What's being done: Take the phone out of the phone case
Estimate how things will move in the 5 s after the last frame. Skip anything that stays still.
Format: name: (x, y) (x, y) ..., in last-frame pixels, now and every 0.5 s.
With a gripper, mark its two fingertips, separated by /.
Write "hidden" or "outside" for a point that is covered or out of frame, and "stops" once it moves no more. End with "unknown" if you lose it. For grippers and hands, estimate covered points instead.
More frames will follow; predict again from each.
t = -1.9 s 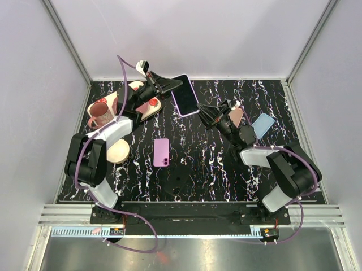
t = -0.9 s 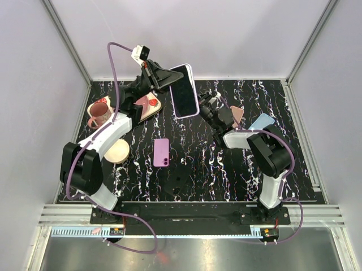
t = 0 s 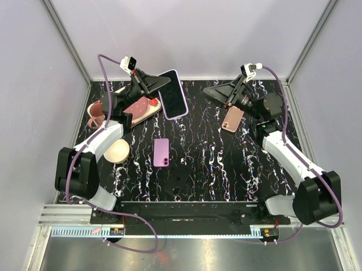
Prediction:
purple phone with black screen: (173, 94) (173, 94) (171, 92) (169, 91) (167, 88) (160, 81) (153, 71) (160, 88) (169, 104) (177, 108) (176, 102)
lavender phone case: (173, 94) (173, 94) (171, 92) (169, 91) (167, 88) (160, 81) (153, 71) (160, 88) (169, 104) (177, 108) (176, 102)
robot's left gripper: (171, 79)/(170, 78) (171, 78)/(170, 78) (168, 76)/(168, 75) (167, 75)/(166, 74) (164, 76)/(163, 76) (155, 66)/(154, 65) (147, 58)/(146, 57) (154, 69)/(152, 68) (171, 88)/(170, 88) (178, 92)/(177, 91) (175, 86)/(174, 86)
robot's right gripper: (204, 90)/(202, 92) (190, 102)/(187, 102) (183, 104)/(181, 105) (180, 105)/(179, 106) (178, 103)/(178, 103) (171, 87)/(171, 87) (170, 77)/(170, 77) (168, 92)/(168, 92) (194, 90)/(196, 95) (187, 107)/(189, 110) (191, 112)/(189, 113)

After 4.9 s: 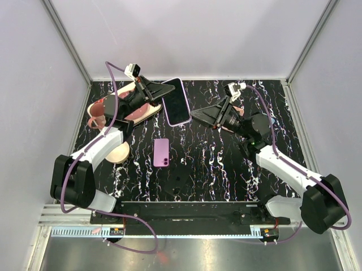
purple phone with black screen: (176, 102) (176, 101) (173, 99) (169, 95) (165, 93) (161, 92) (162, 93) (162, 93) (159, 91) (156, 87) (153, 83)
lavender phone case: (176, 102) (176, 101) (173, 99) (169, 95) (165, 93) (161, 92) (162, 93) (162, 93) (159, 91) (156, 87) (153, 83)
robot's left gripper: (175, 87)/(174, 86) (174, 85)/(174, 84) (172, 83)/(171, 82) (168, 79)/(168, 78) (164, 75)/(163, 75) (158, 73)/(157, 72) (160, 75)/(159, 75) (160, 76)/(159, 76) (159, 75)/(158, 75) (153, 71)/(152, 70) (148, 63)/(147, 62)
robot's right gripper: (191, 112)/(189, 113) (191, 115)/(191, 116) (189, 113)/(189, 113) (184, 111)/(184, 112) (177, 115)/(177, 115) (189, 110)/(184, 114) (184, 104)/(178, 105) (175, 106)/(172, 107) (171, 107)/(171, 107) (167, 100)/(167, 100) (165, 92)/(165, 92)

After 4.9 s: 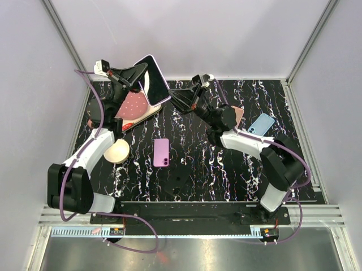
purple phone with black screen: (153, 80) (153, 90) (157, 96) (160, 97) (162, 98) (162, 97) (161, 97) (159, 94) (155, 90) (152, 88) (154, 91)
lavender phone case: (153, 80) (153, 90) (157, 96) (160, 97) (162, 98) (162, 97) (161, 97) (159, 94) (155, 90) (152, 88) (154, 91)
robot's left gripper: (149, 64)/(148, 63) (150, 67)/(149, 67) (157, 74)/(156, 74) (163, 78)/(162, 77) (163, 79)/(163, 78) (163, 78)/(163, 77) (163, 78)/(162, 77) (160, 75)/(160, 75) (155, 72)/(155, 71) stops
robot's right gripper: (165, 93)/(165, 93) (156, 98)/(156, 98) (170, 111)/(171, 114) (179, 113)/(187, 114) (178, 118)/(186, 118) (177, 115)/(185, 115) (176, 115)/(183, 115) (174, 112)/(182, 113) (171, 108)/(179, 110) (166, 106)/(175, 107) (162, 108)/(171, 110)

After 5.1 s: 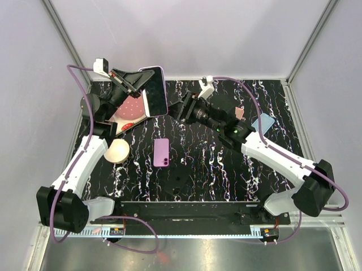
purple phone with black screen: (154, 91) (163, 103) (178, 118) (189, 120) (204, 120) (206, 129) (206, 125) (207, 125) (207, 124) (207, 124) (190, 114)
lavender phone case: (154, 91) (163, 103) (179, 119) (190, 122) (205, 122) (208, 132) (208, 126) (209, 127) (209, 128) (208, 129) (217, 128)
robot's left gripper: (155, 72)/(154, 71) (163, 83)/(162, 82) (181, 103)/(180, 102) (191, 124)/(189, 112) (185, 122)/(195, 115) (187, 143)/(201, 143) (190, 139)/(206, 142) (190, 128)/(206, 132) (196, 129)/(207, 134) (197, 130)/(197, 130) (185, 119)/(186, 119)
robot's right gripper: (163, 109)/(172, 110) (161, 104)/(166, 104) (180, 115)/(180, 115) (191, 122)/(192, 122) (208, 121)/(208, 121) (211, 131)/(211, 132) (208, 127)/(209, 127) (208, 127)/(208, 128) (207, 128)/(207, 128) (208, 128)/(209, 128) (216, 128)/(217, 128)

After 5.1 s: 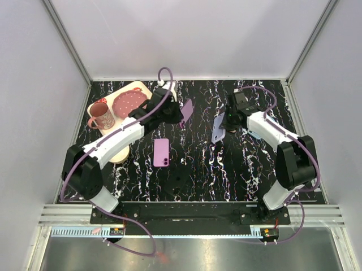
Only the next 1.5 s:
purple phone with black screen: (186, 112) (182, 115) (181, 122) (180, 125)
lavender phone case: (219, 128) (227, 147) (228, 158) (228, 158)
robot's left gripper: (182, 117)/(182, 117) (177, 120)/(177, 120) (172, 126)/(178, 122) (162, 130)/(176, 123)
robot's right gripper: (222, 128)/(222, 128) (228, 149)/(232, 150) (231, 143)/(247, 151) (240, 133)/(258, 142)

